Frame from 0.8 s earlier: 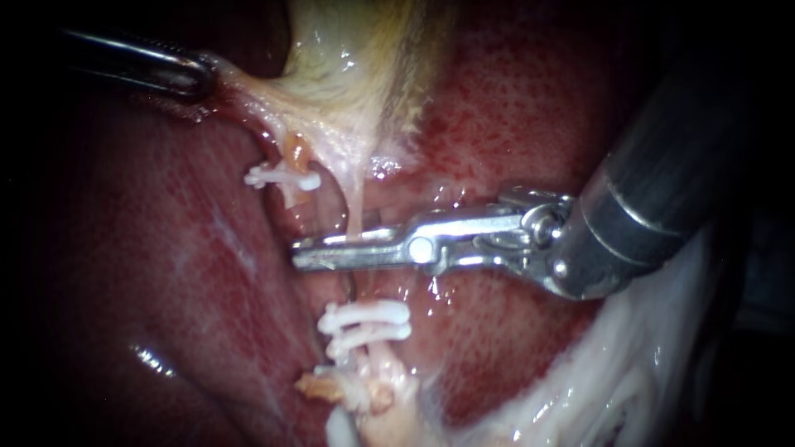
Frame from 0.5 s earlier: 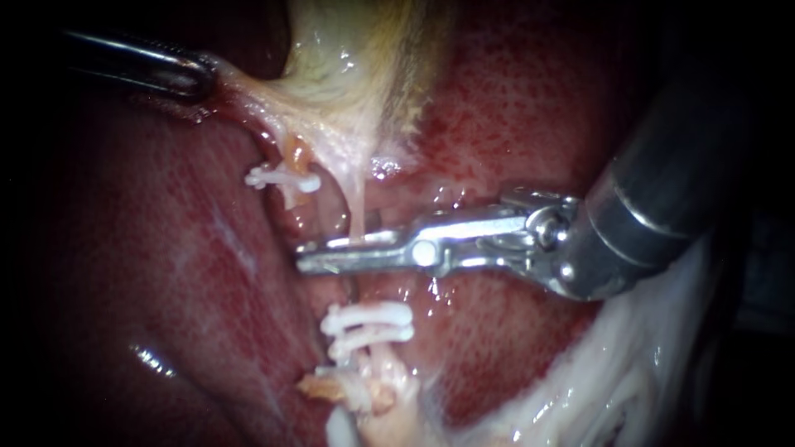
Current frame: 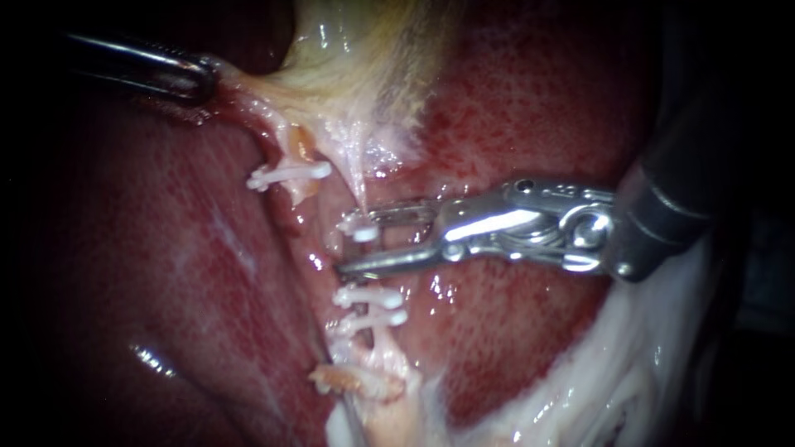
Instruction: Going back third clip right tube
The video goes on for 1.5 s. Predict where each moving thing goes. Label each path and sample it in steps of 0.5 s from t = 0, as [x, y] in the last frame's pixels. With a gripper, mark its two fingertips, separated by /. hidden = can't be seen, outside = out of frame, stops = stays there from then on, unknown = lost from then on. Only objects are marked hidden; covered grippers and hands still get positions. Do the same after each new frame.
white surgical clip: [359, 230] [365, 231] [374, 232] [393, 231]
gallbladder with clipped tubes: [352, 89] [356, 91] [364, 92] [380, 94]
left gripper: [219, 79]/[209, 112] [228, 87]/[219, 118] [246, 99]/[237, 128] [288, 120]/[276, 148]
right gripper: [365, 216]/[338, 269] [441, 204]/[428, 274] [503, 195]/[501, 279] [506, 196]/[503, 281]

